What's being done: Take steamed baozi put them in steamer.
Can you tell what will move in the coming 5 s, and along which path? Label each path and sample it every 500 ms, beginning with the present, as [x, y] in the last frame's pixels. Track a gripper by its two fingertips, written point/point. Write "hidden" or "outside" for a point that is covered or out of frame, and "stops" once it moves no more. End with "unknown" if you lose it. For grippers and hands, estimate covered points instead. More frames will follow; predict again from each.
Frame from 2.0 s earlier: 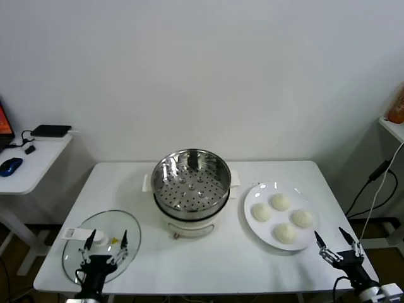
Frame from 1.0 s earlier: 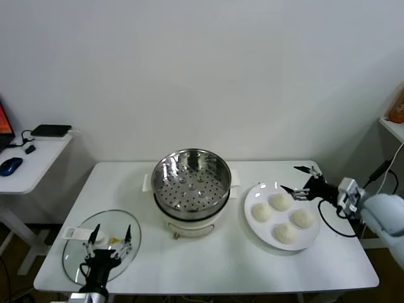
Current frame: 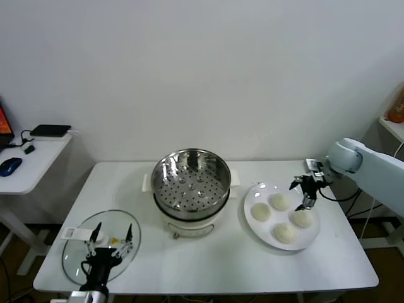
white baozi: [280, 201] [280, 201] [280, 201] [280, 201] [280, 200] [279, 197] [276, 190] [255, 164] [228, 147] [204, 150] [199, 158]
robot's left gripper: [100, 220]/[129, 221] [98, 219]/[128, 221] [95, 221]/[125, 222] [94, 223]/[124, 224] [95, 223]/[125, 224] [94, 223]/[125, 224] [94, 223]/[124, 224] [95, 223]/[125, 224] [94, 222]/[124, 223] [90, 222]/[121, 223] [90, 223]/[121, 225]
robot's right gripper: [292, 186]/[298, 207] [287, 184]/[292, 204] [282, 191]/[288, 210] [280, 191]/[286, 210] [280, 193]/[285, 209] [280, 193]/[283, 205] [274, 180]/[278, 193] [253, 151]/[261, 164] [219, 138]/[230, 149] [196, 145]/[210, 155] [194, 154]/[209, 163]

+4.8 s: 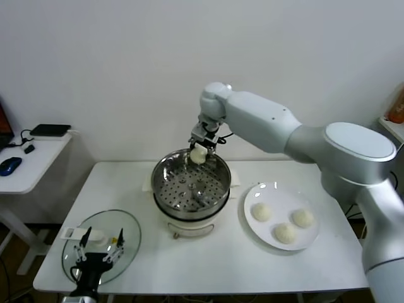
white baozi: [199, 155] [198, 163] [198, 168] stops
robot's left gripper: [90, 223]/[121, 225] [90, 224]/[121, 225] [90, 225]/[120, 226] [89, 226]/[120, 227] [89, 223]/[120, 224] [93, 222]/[123, 223] [97, 222]/[127, 224] stops
robot's right gripper: [195, 150]/[209, 159] [194, 159]/[208, 167] [192, 163]/[208, 172] [191, 162]/[210, 173] [206, 148]/[225, 161] [252, 139]/[265, 158] [273, 164]/[282, 184] [267, 185]/[276, 204] [262, 194]/[269, 213] [261, 200]/[267, 219] [260, 201]/[267, 220]

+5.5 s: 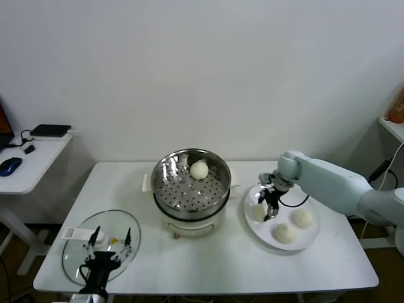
white baozi: [260, 212] [261, 210] [261, 182] [247, 150] [205, 151] [185, 169] [175, 180] [175, 183] stops
robot's right gripper: [261, 204]/[267, 220] [263, 202]/[267, 216] [265, 178]/[270, 193] [247, 141]/[250, 156] [205, 143]/[208, 159] [182, 162]/[185, 178] [174, 171]/[177, 187] [175, 171]/[180, 190] [186, 160]/[192, 178] [227, 145]/[237, 164] [265, 180]/[276, 200]

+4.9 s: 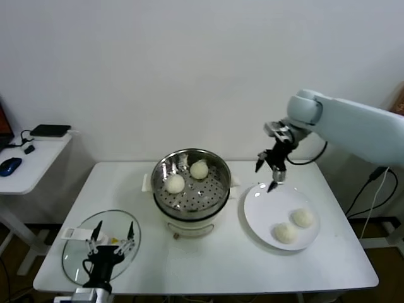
white baozi: [285, 233] [285, 233] [285, 233] [285, 233] [285, 233] [285, 233] [284, 232] [284, 227] [275, 198] [245, 175] [206, 165]
robot's right gripper: [259, 172]/[270, 192] [279, 202]/[291, 223] [284, 213]/[296, 234] [281, 217]/[293, 238] [281, 220]/[294, 240] [280, 221]/[293, 241] [281, 223]/[292, 240] [282, 221]/[292, 237] [273, 195]/[286, 210] [245, 158]/[262, 170] [202, 159]/[222, 167]

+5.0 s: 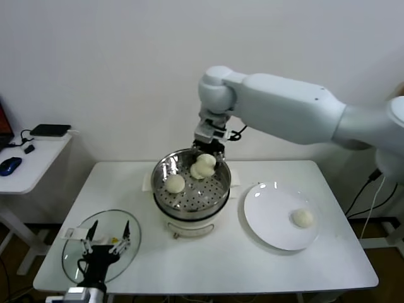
white baozi: [206, 165] [193, 188] [191, 197] [190, 201] stops
robot's left gripper: [96, 218]/[127, 218] [93, 220]/[123, 219] [93, 220]/[123, 220] [93, 221]/[123, 220] [93, 220]/[123, 220] [93, 219]/[124, 219] [99, 213]/[129, 213] [107, 212]/[136, 213] [107, 213]/[137, 214] stops
robot's right gripper: [202, 159]/[222, 167] [186, 183]/[206, 188] [184, 195]/[204, 200] [183, 199]/[203, 203] [180, 196]/[205, 201] [192, 176]/[217, 183] [238, 147]/[257, 163] [295, 160]/[305, 181] [315, 191]/[322, 213] [309, 203]/[315, 225] [304, 205]/[310, 226]

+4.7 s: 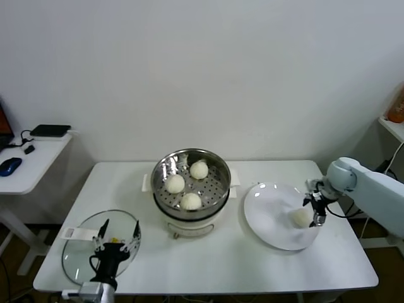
white baozi: [303, 218] [302, 218] [303, 217] [295, 199] [275, 174] [234, 153] [207, 167] [208, 176] [209, 185] stops
robot's right gripper: [307, 204]/[312, 225] [302, 206]/[308, 227] [304, 208]/[309, 226] [302, 204]/[306, 220] [286, 173]/[290, 189] [245, 142]/[248, 158] [210, 155]/[214, 170] [207, 172]/[211, 187] [209, 178]/[214, 193] [210, 177]/[215, 194] [207, 169]/[212, 188]

